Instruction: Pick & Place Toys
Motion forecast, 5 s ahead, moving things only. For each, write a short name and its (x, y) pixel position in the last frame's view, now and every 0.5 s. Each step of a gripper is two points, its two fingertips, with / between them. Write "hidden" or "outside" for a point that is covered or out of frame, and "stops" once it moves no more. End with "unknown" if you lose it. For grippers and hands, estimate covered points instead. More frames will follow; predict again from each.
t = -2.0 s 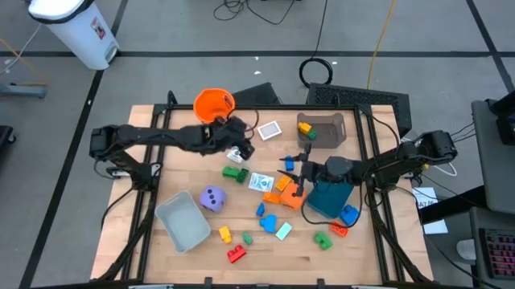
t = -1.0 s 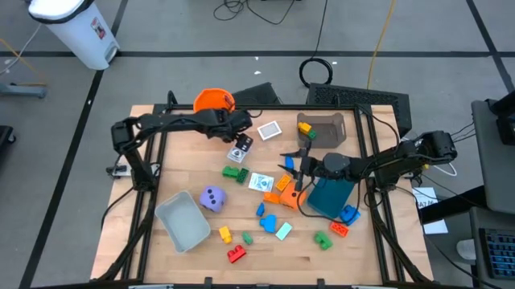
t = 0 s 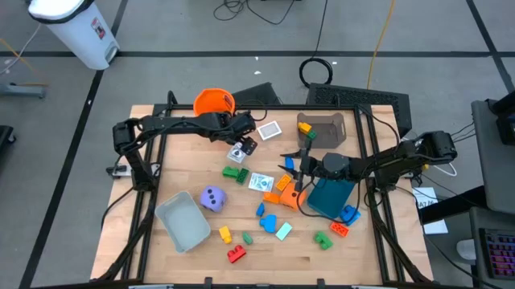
playing card: (238, 152) (238, 152) (238, 152) (239, 153) (240, 154) (240, 155) (239, 157) (230, 161) (245, 176) (256, 186) (258, 191)
robot's left gripper: (236, 134)/(249, 143) (234, 141)/(248, 151) (234, 146)/(248, 155) (235, 147)/(249, 157) (236, 147)/(249, 156) (238, 146)/(249, 157) (243, 148)/(251, 159) (231, 155)/(238, 168) (247, 173)/(250, 188) (259, 184)/(260, 198) (265, 183)/(264, 197)
robot's right gripper: (278, 165)/(280, 156) (278, 165)/(280, 156) (278, 165)/(280, 156) (278, 165)/(280, 157) (278, 165)/(280, 157) (278, 165)/(280, 157) (278, 166)/(280, 157) (277, 174)/(278, 165) (277, 189)/(275, 180) (273, 193)/(272, 184) (272, 195)/(271, 186)

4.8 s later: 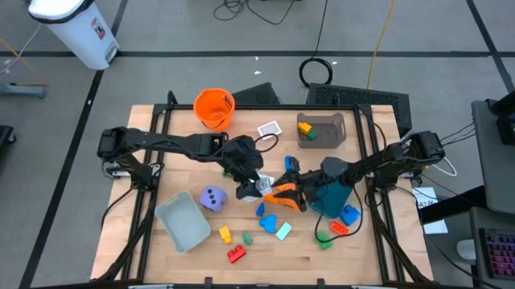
playing card: (257, 189) (260, 193) (262, 195) (262, 196) (261, 197) (260, 197) (262, 188) (285, 163) (316, 160) (325, 165) (328, 170)
robot's left gripper: (261, 183)/(262, 196) (266, 185)/(265, 198) (267, 187)/(265, 200) (268, 190)/(266, 203) (268, 191)/(265, 204) (268, 187)/(265, 199) (261, 173)/(257, 189) (238, 144)/(244, 161) (239, 153)/(247, 169) (240, 158)/(246, 174) (240, 158)/(246, 174)
robot's right gripper: (274, 197)/(272, 188) (269, 192)/(268, 183) (272, 193)/(269, 184) (270, 195)/(266, 186) (270, 196)/(269, 192) (270, 194)/(268, 190) (272, 187)/(271, 183) (295, 160)/(296, 156) (323, 160)/(324, 156) (338, 170)/(339, 167) (338, 174)/(339, 171)

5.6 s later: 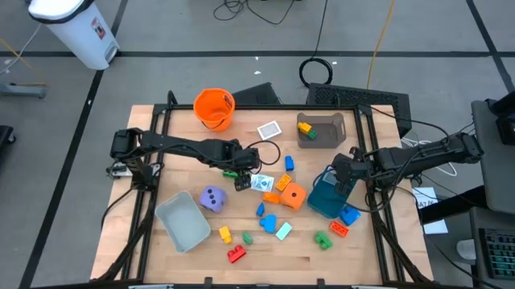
robot's left gripper: (244, 158)/(249, 175) (245, 158)/(249, 175) (249, 157)/(253, 174) (248, 163)/(251, 180) (270, 175)/(273, 193) (278, 161)/(282, 180) (280, 155)/(286, 174) (263, 157)/(266, 176) (237, 160)/(239, 177) (233, 161)/(233, 177) (227, 161)/(228, 177)
robot's right gripper: (334, 176)/(337, 171) (336, 180)/(338, 173) (327, 171)/(329, 165) (295, 159)/(297, 152) (291, 169)/(291, 162) (290, 175)/(290, 168) stops

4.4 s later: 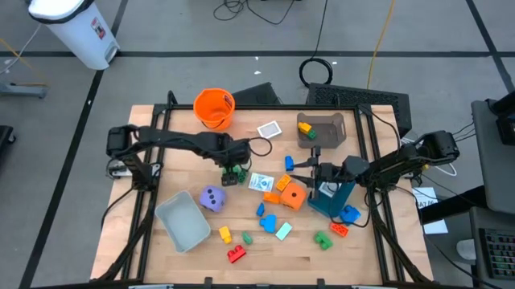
light green toy block: (231, 172) (231, 172) (231, 172) (232, 172) (233, 171) (232, 167) (244, 166) (264, 161) (289, 143) (291, 149) (291, 149)
robot's left gripper: (234, 159)/(235, 176) (228, 161)/(228, 176) (227, 164)/(227, 179) (226, 166)/(226, 180) (224, 169)/(224, 176) (224, 163)/(225, 170) (236, 157)/(236, 166) (258, 148)/(257, 155) (253, 146)/(253, 150) (237, 164)/(238, 171) (237, 170)/(241, 179)
robot's right gripper: (289, 175)/(290, 167) (289, 175)/(289, 168) (289, 175)/(289, 167) (289, 175)/(289, 167) (289, 175)/(289, 167) (289, 175)/(290, 167) (289, 167)/(289, 160) (286, 169)/(285, 157) stops

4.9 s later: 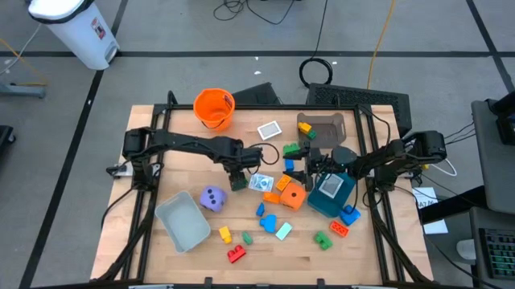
dark green toy brick: (240, 184) (240, 184) (240, 184) (240, 184) hidden hidden (258, 175) (263, 176) (269, 176) stops
robot's left gripper: (235, 167)/(238, 176) (240, 173)/(245, 185) (237, 172)/(244, 185) (235, 175)/(242, 187) (235, 179)/(241, 191) (235, 177)/(237, 183) (252, 171)/(253, 178) (262, 175)/(262, 183) (269, 173)/(270, 181) stops
robot's right gripper: (283, 171)/(282, 158) (283, 171)/(282, 158) (283, 171)/(282, 158) (283, 171)/(282, 158) (283, 171)/(282, 158) (283, 171)/(282, 158) (283, 193)/(280, 177) (276, 183)/(275, 168) (276, 181)/(275, 166) (273, 179)/(273, 165) (272, 177)/(272, 167)

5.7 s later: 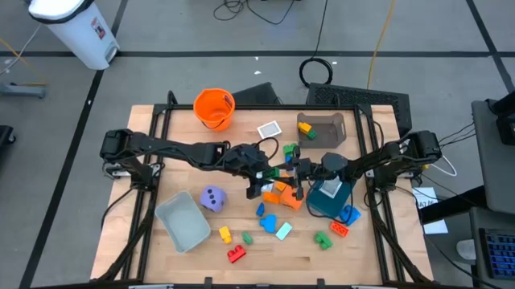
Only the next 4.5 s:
dark green toy brick: (272, 173) (286, 153) (301, 132) (307, 124) (308, 131) (308, 136) stops
robot's left gripper: (272, 169)/(273, 182) (247, 167)/(248, 181) (254, 176)/(254, 190) (259, 173)/(259, 187) (259, 173)/(259, 186) (259, 173)/(259, 186) (259, 172)/(259, 186) (254, 173)/(253, 187) (242, 180)/(241, 196) (242, 179)/(242, 195)
robot's right gripper: (272, 177)/(272, 169) (281, 163)/(282, 155) (300, 132)/(303, 126) (304, 125)/(308, 119) (303, 133)/(306, 128) (302, 135)/(306, 129) (303, 130)/(308, 122) (294, 144)/(296, 133) (280, 179)/(280, 167) (267, 193)/(267, 181)

